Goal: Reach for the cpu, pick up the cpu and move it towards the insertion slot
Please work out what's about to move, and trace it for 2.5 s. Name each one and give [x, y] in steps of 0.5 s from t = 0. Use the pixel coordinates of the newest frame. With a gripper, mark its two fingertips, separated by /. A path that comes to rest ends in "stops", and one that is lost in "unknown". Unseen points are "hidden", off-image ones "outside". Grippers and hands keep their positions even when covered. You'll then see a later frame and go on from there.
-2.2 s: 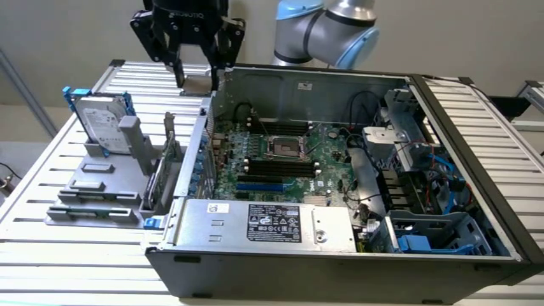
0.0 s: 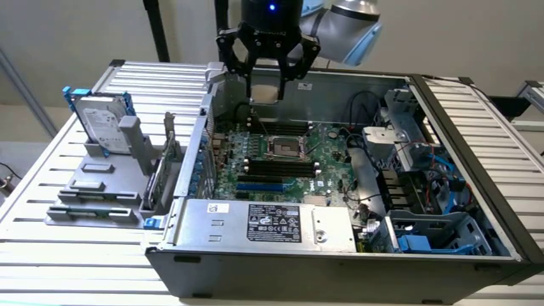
square silver CPU: [264, 94] [276, 93] [287, 91] [291, 91] [293, 90] [296, 90]
black robot gripper: [248, 96]/[280, 99] [260, 95]/[290, 98] [271, 94]/[301, 96] [276, 93]/[305, 96] [278, 93]/[307, 95] [281, 92]/[309, 95]

